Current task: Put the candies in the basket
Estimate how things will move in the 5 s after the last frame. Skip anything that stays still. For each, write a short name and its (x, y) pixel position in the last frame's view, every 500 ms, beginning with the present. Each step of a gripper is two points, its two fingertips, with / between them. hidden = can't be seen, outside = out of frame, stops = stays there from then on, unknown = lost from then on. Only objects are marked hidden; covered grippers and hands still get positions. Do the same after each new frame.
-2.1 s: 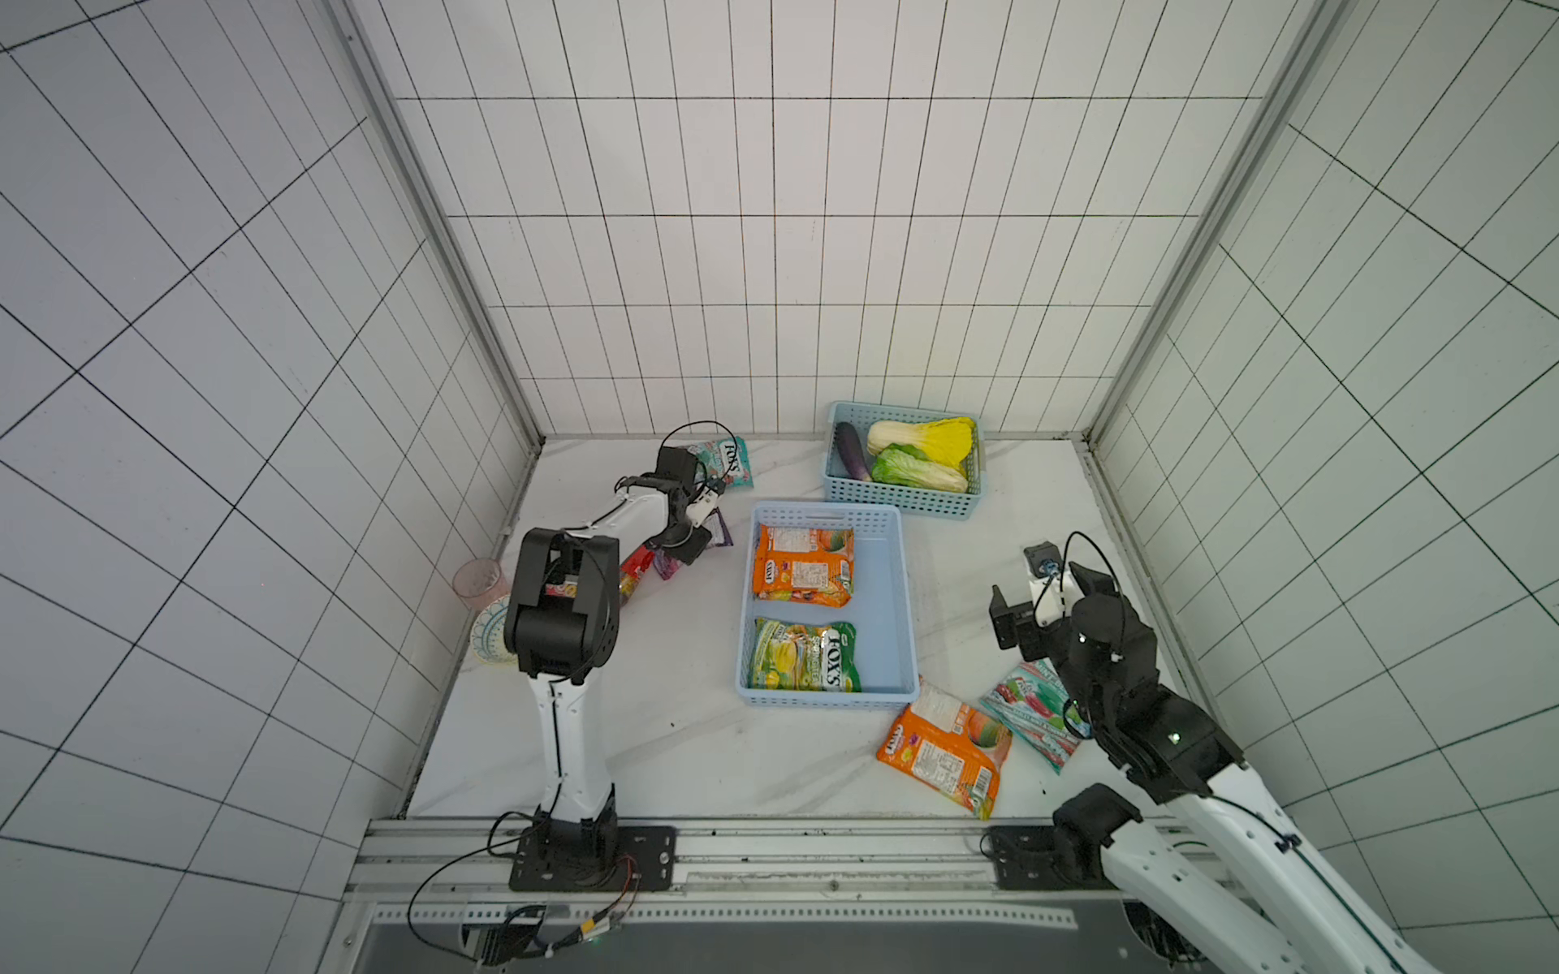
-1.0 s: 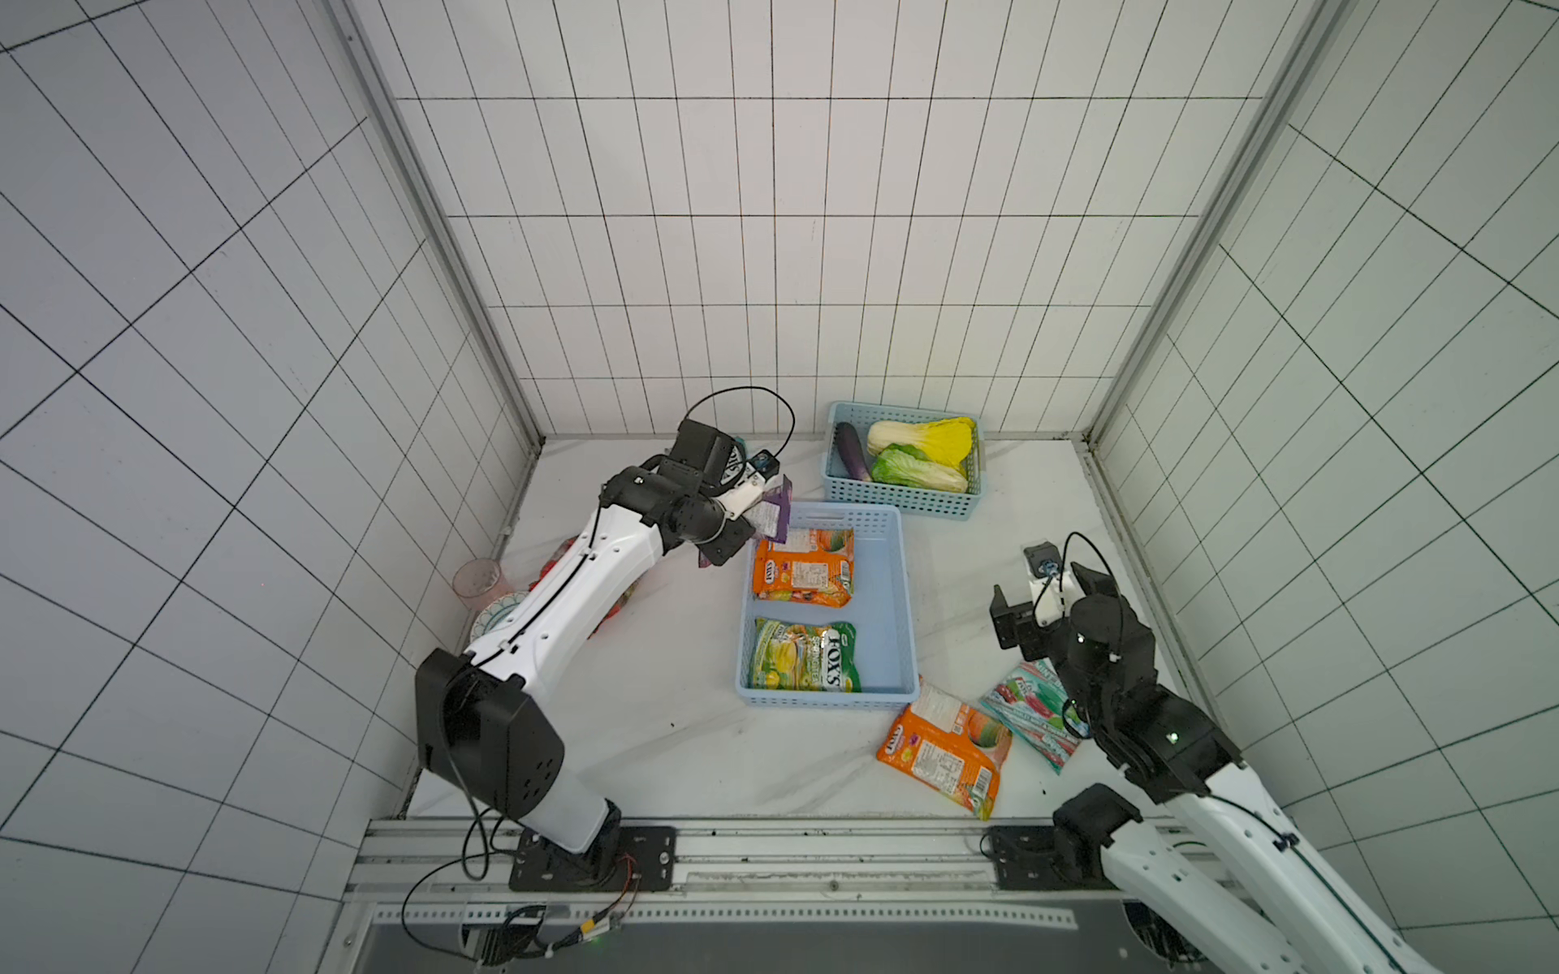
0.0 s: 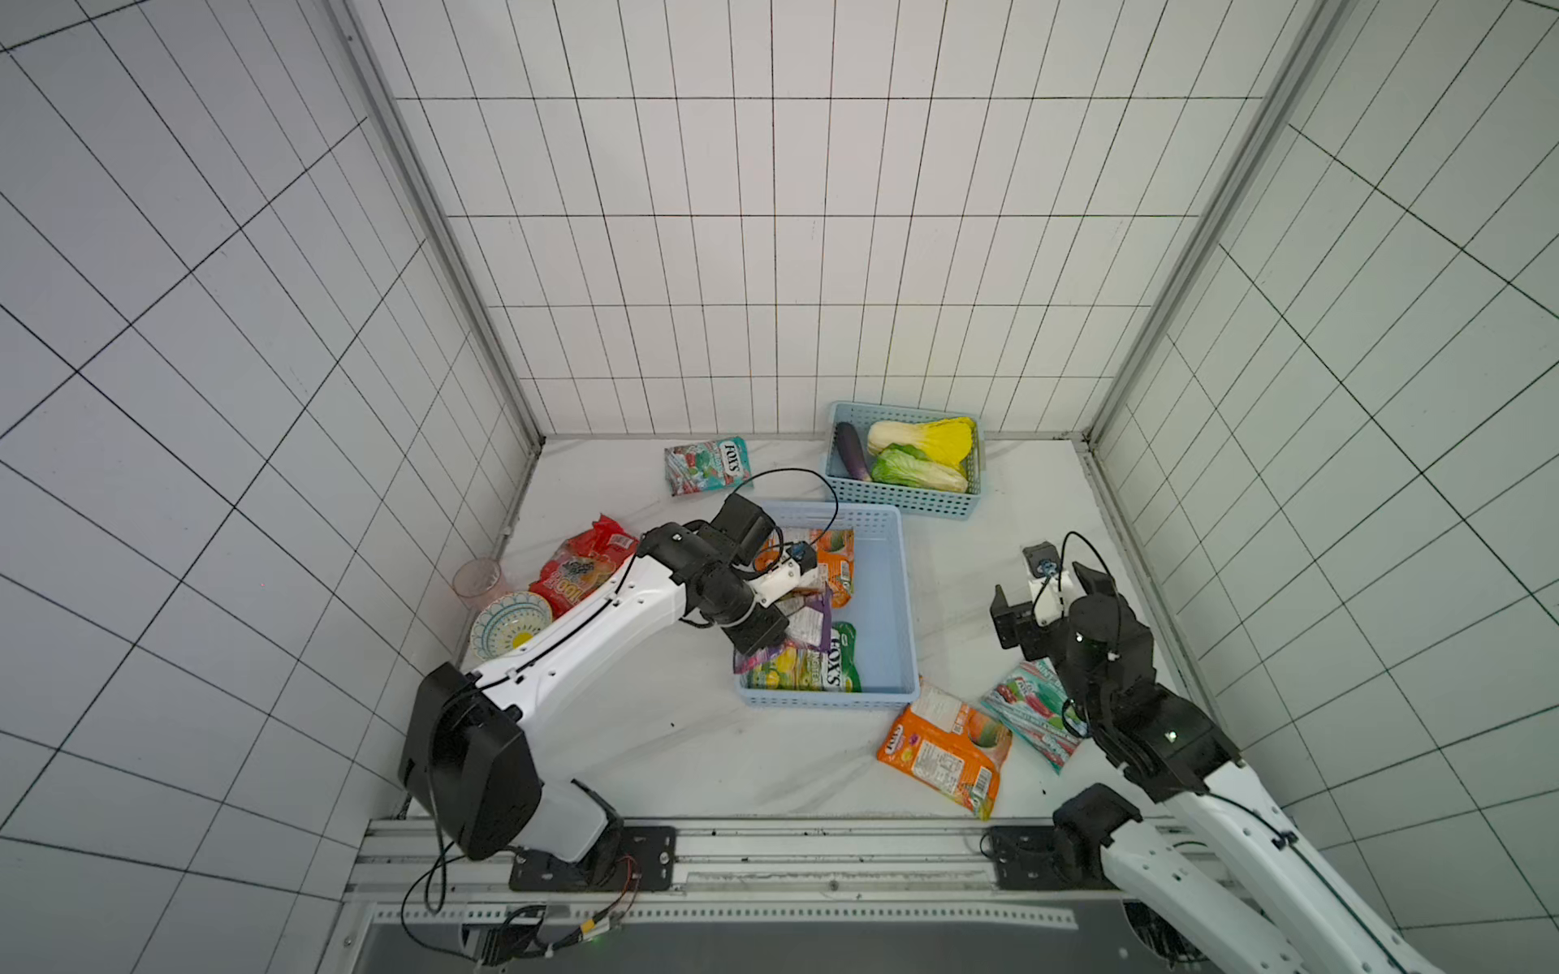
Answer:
robot's left gripper: (774, 637)/(776, 638) (770, 631)/(790, 656) (710, 601)/(746, 624) (643, 575)/(693, 587) (631, 565)/(687, 578) (631, 564)/(688, 578) (631, 563)/(688, 577) (631, 563)/(689, 576) (625, 562)/(683, 574) (618, 562)/(678, 572) (618, 551)/(678, 561)
robot's right gripper: (1000, 587)/(1074, 567) (1000, 587)/(1074, 567) (975, 596)/(1042, 568) (905, 593)/(956, 570) (819, 622)/(865, 604) (806, 653)/(843, 643) (819, 642)/(820, 642) (826, 649)/(835, 647) (823, 635)/(845, 628) (798, 648)/(820, 640) (807, 621)/(839, 606)

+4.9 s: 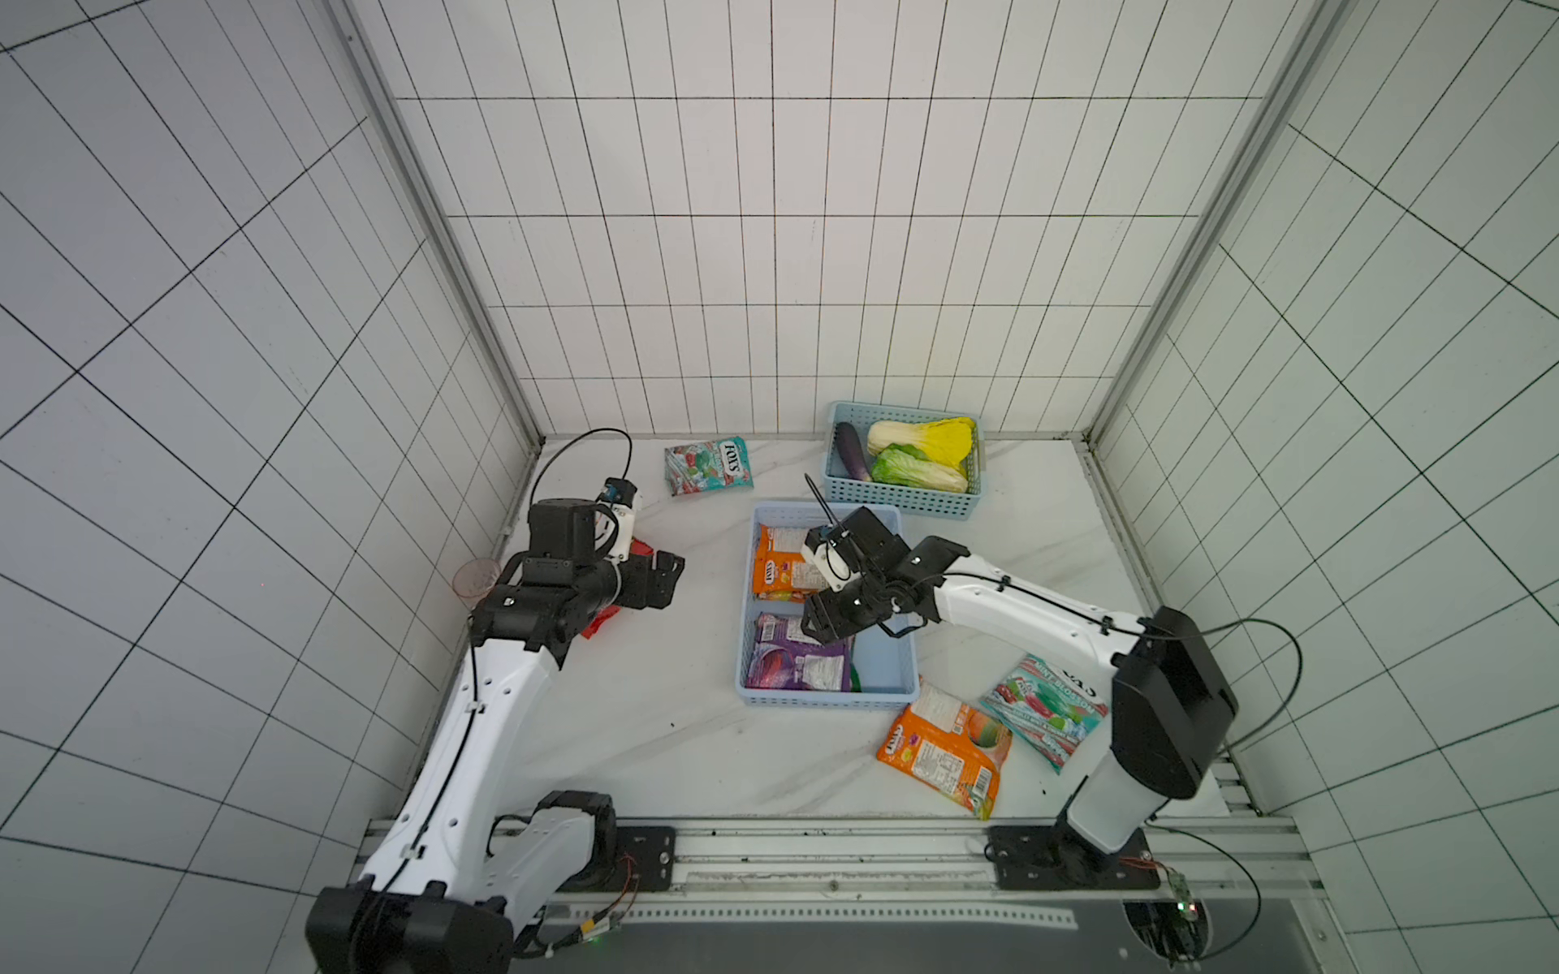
teal Fox's candy bag: (709, 465) (709, 465) (709, 465) (709, 465) (709, 465) (709, 465) (711, 463) (705, 463) (731, 461) (767, 490) (804, 528)
robot's left gripper: (617, 554)/(677, 564) (624, 545)/(684, 560) (639, 492)/(693, 515) (659, 462)/(704, 489) (670, 457)/(708, 483) (680, 474)/(715, 499) (705, 480)/(708, 482) (702, 483)/(703, 484) (715, 461)/(716, 463) (783, 493)/(784, 495) (794, 529)/(795, 530)
robot's right gripper: (803, 630)/(833, 616) (870, 607)/(923, 586) (968, 593)/(1036, 571) (1004, 616)/(1078, 596) (1008, 606)/(1083, 589) (1007, 604)/(1082, 588) (1005, 605)/(1080, 588) (1007, 603)/(1082, 588) stops

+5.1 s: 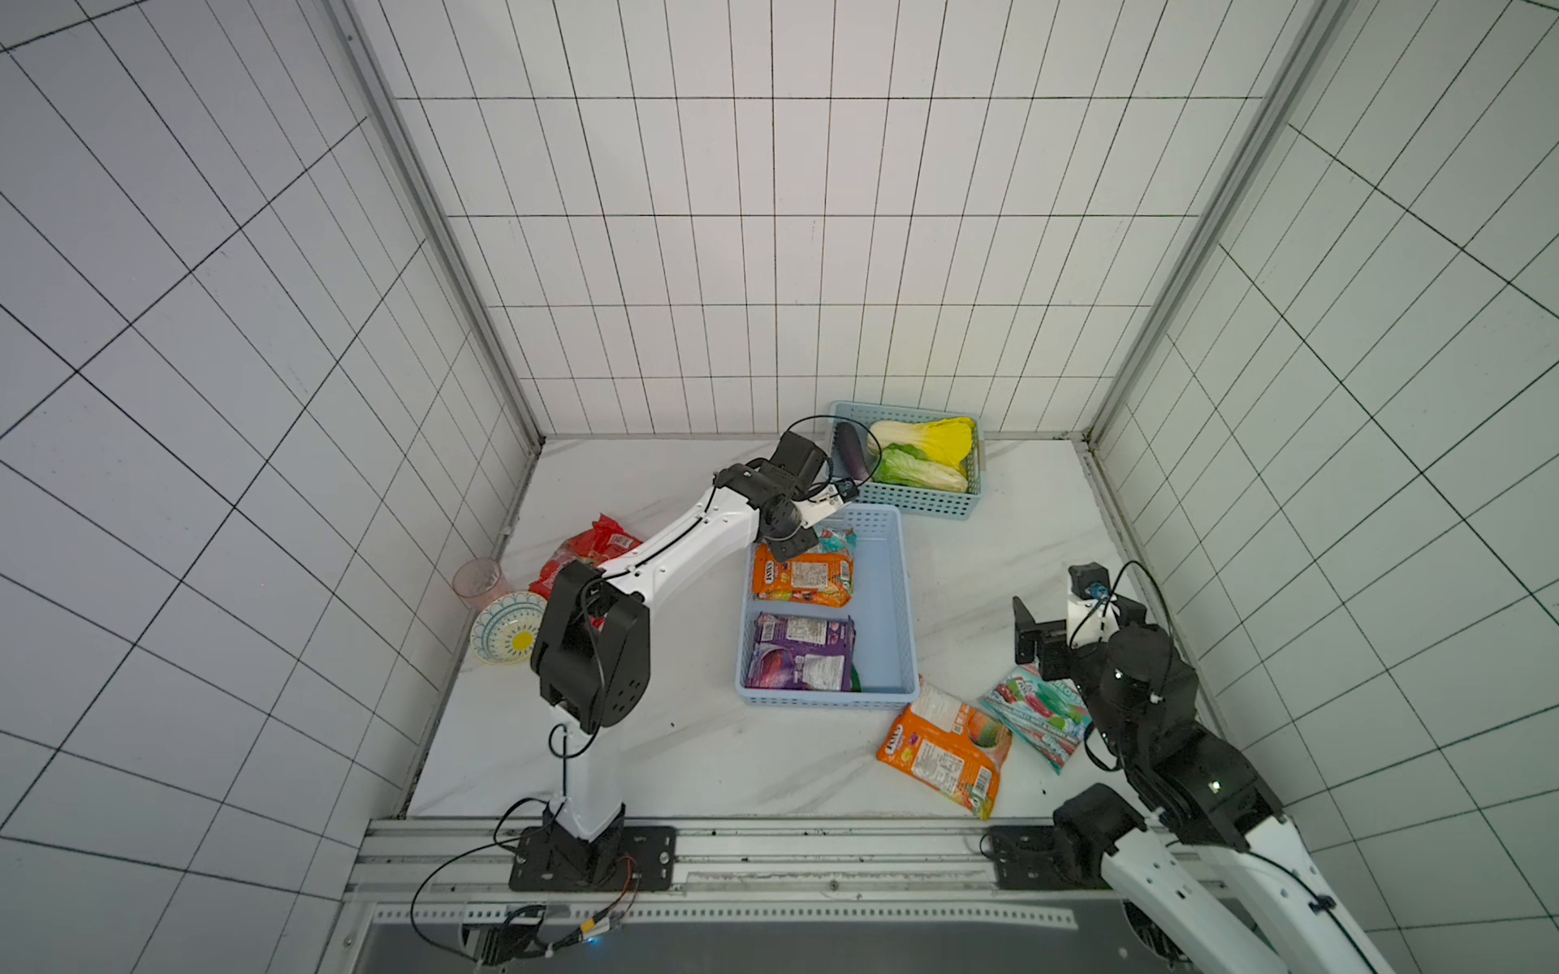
teal Fox's candy bag: (1047, 709) (1047, 709) (1047, 709) (1047, 709) (1047, 709) (1047, 709) (1047, 709) (1047, 709) (1047, 709) (1043, 699) (1038, 667)
robot's left gripper: (794, 530)/(795, 532) (790, 549)/(803, 571) (804, 533)/(822, 557) (791, 538)/(813, 562) (757, 499)/(796, 531) (679, 513)/(732, 536) (649, 522)/(706, 533) stops
robot's right gripper: (1016, 600)/(1093, 589) (1017, 599)/(1094, 588) (1017, 600)/(1094, 590) (1015, 600)/(1092, 589) (1008, 605)/(1082, 594) (1006, 596)/(1080, 598) (1016, 618)/(1085, 642) (1017, 632)/(1074, 661) (1002, 670)/(1047, 694) (1019, 670)/(1028, 675) (1022, 632)/(1032, 636)

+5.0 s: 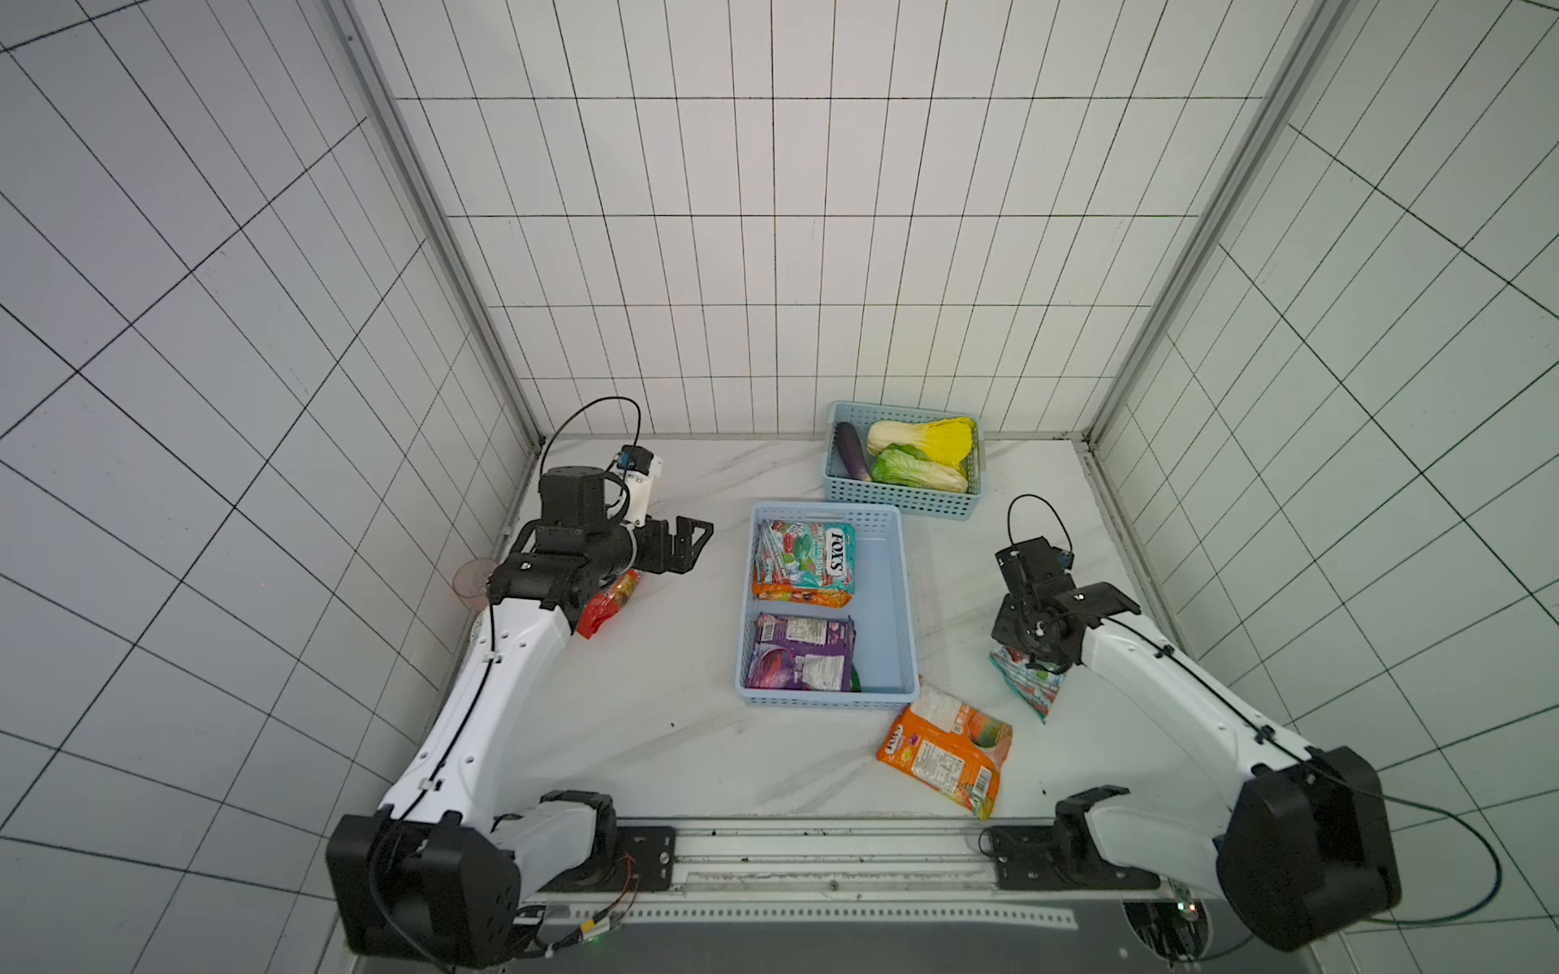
teal Fox's candy bag: (1038, 667) (1011, 632) (953, 612) (888, 607) (830, 628) (799, 644) stops
robot's left gripper: (650, 519)/(706, 529) (648, 519)/(704, 528) (646, 517)/(702, 526) (642, 516)/(698, 525) (641, 516)/(698, 525) (644, 518)/(701, 528) (643, 518)/(701, 529) (642, 518)/(700, 528) (631, 515)/(691, 524) (613, 521)/(676, 528) (608, 524)/(670, 530)
robot's right gripper: (1022, 632)/(1032, 636) (1021, 593)/(1031, 594) (961, 589)/(969, 583) (875, 615)/(879, 605) (819, 647)/(820, 637) (794, 666)/(794, 645) (789, 620)/(800, 584) (779, 666)/(793, 629) (788, 674)/(799, 631) (828, 629)/(850, 581) (903, 621)/(945, 569)

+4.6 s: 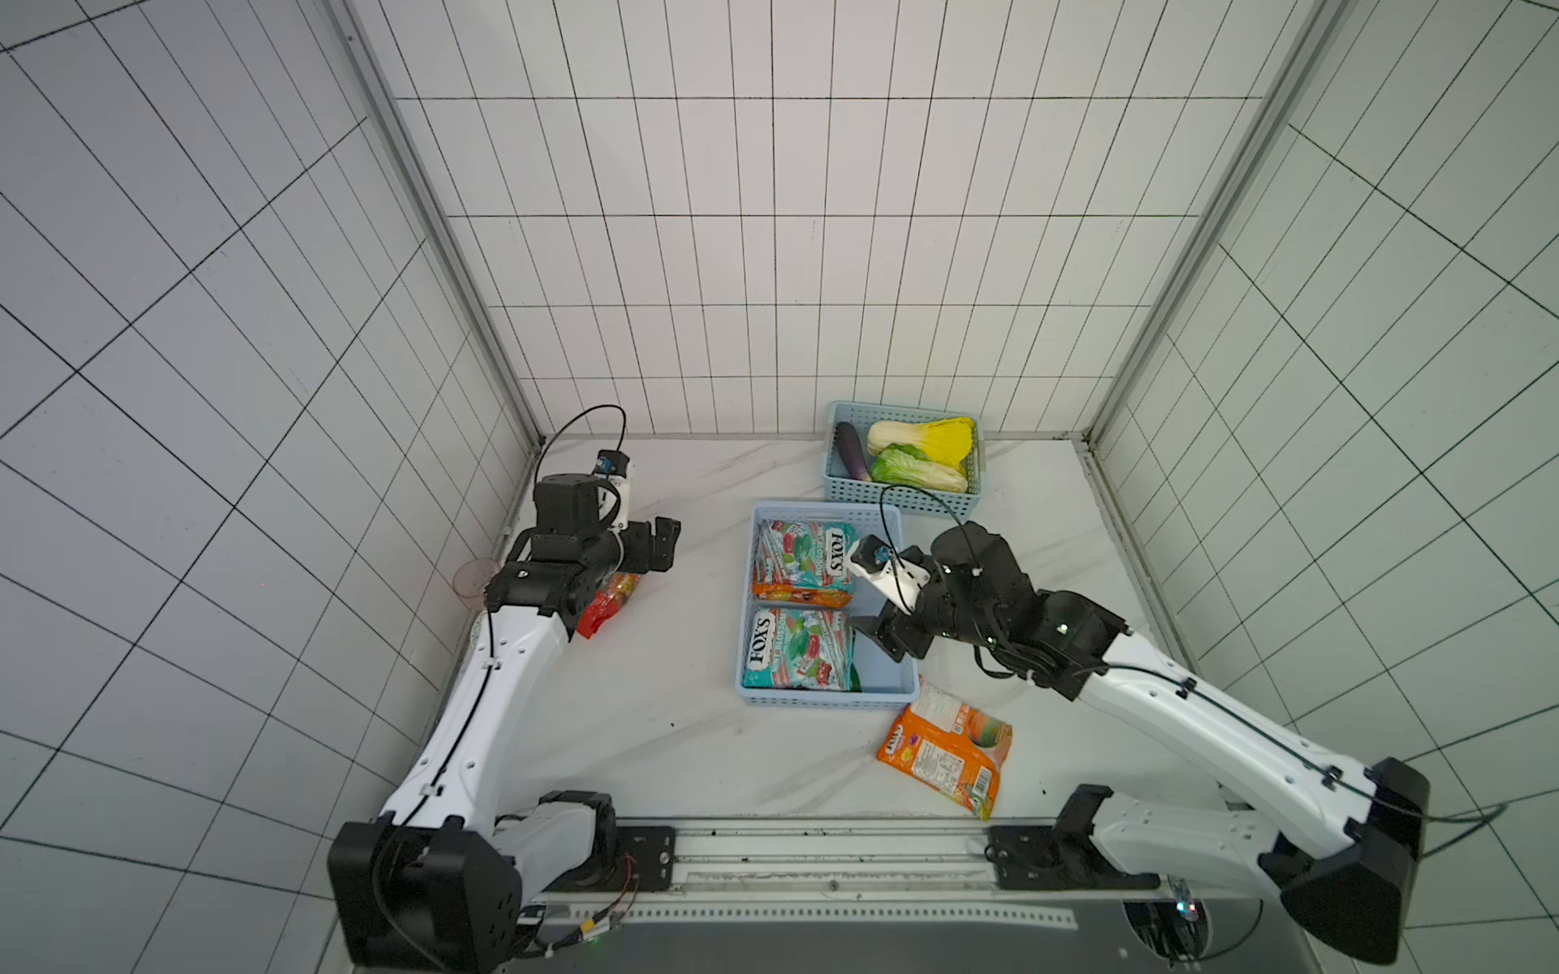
red candy bag: (592, 575) (592, 575) (592, 575) (594, 577) (596, 579) (612, 574) (667, 514) (745, 505) (796, 520) (802, 540) (806, 546)
robot's left gripper: (611, 521)/(673, 528) (603, 524)/(666, 531) (583, 543)/(642, 562) (581, 558)/(630, 589) (598, 575)/(622, 594) (615, 572)/(617, 573) (660, 513)/(661, 515) (745, 490)/(746, 493) (795, 511)/(796, 514) (800, 536)/(800, 540) (812, 518)/(822, 553)
robot's right gripper: (849, 620)/(877, 570) (913, 627)/(957, 576) (938, 628)/(993, 584) (945, 617)/(1003, 575) (946, 616)/(1004, 575) (949, 613)/(1009, 573) (955, 610)/(1016, 571) stops

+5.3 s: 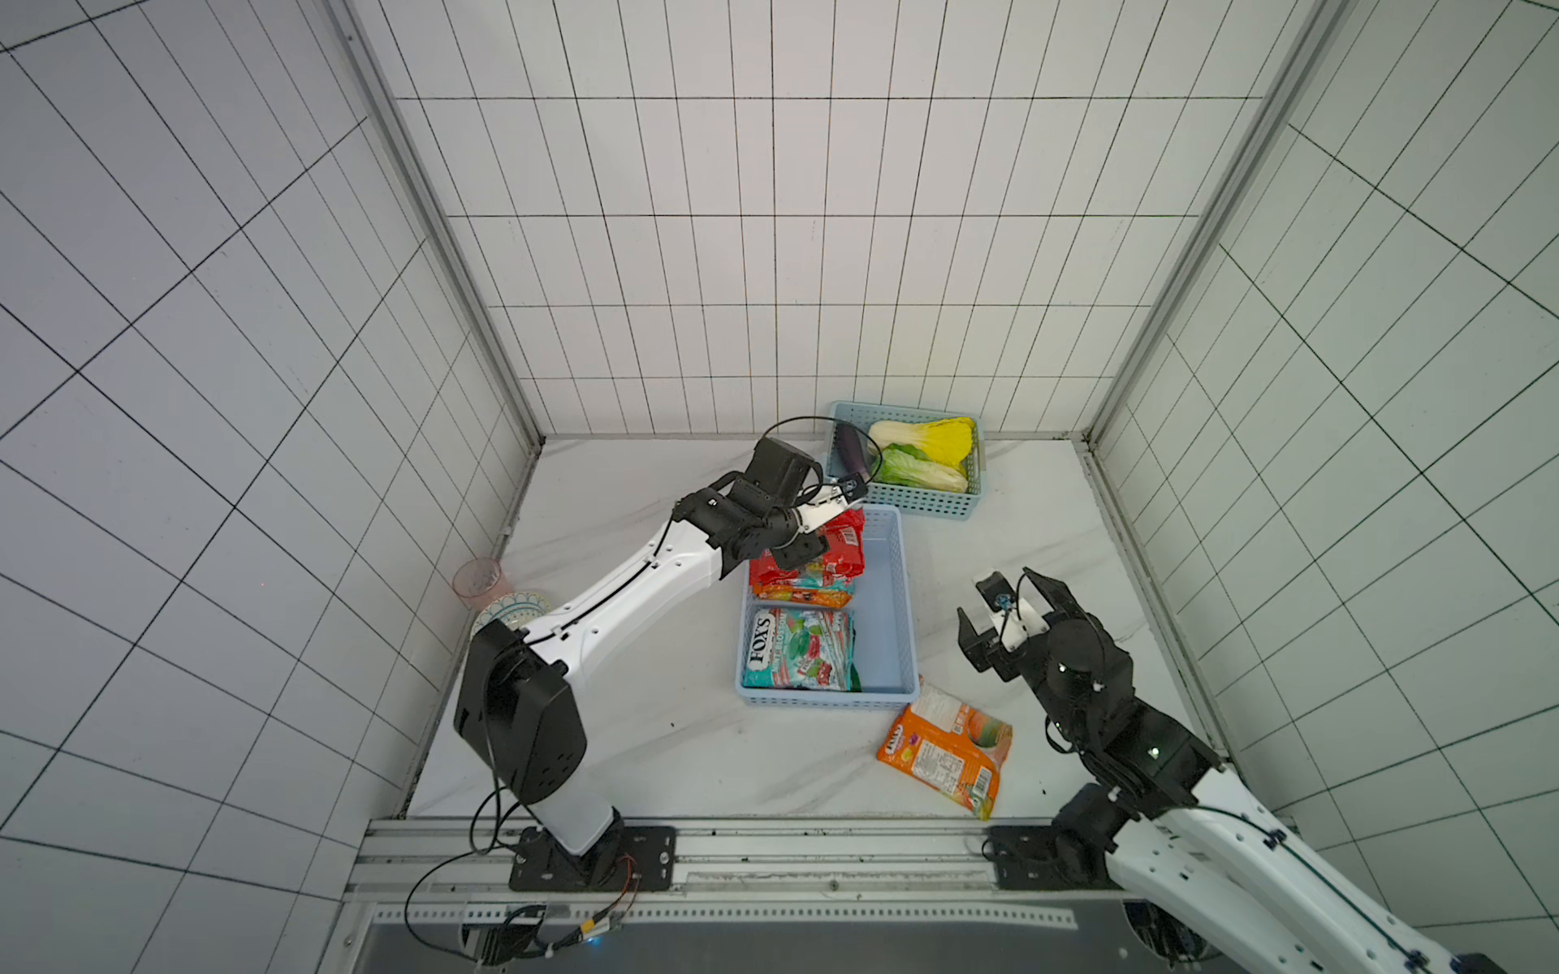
orange candy bag: (945, 750) (945, 750) (945, 750) (945, 750) (945, 750) (945, 751) (948, 754) (968, 724) (985, 644) (944, 590) (845, 597)
robot's left gripper: (802, 502)/(821, 541) (731, 480)/(770, 518) (668, 506)/(725, 533) (648, 517)/(705, 531) (642, 516)/(700, 528) stops
robot's right gripper: (962, 609)/(1025, 572) (962, 616)/(1023, 577) (969, 608)/(1027, 562) (951, 652)/(1011, 635) (956, 688)/(1009, 685) (940, 701)/(986, 697) (946, 723)/(955, 721) (967, 696)/(974, 696) (996, 610)/(1003, 609) (936, 549)/(943, 547) (830, 570)/(836, 568)

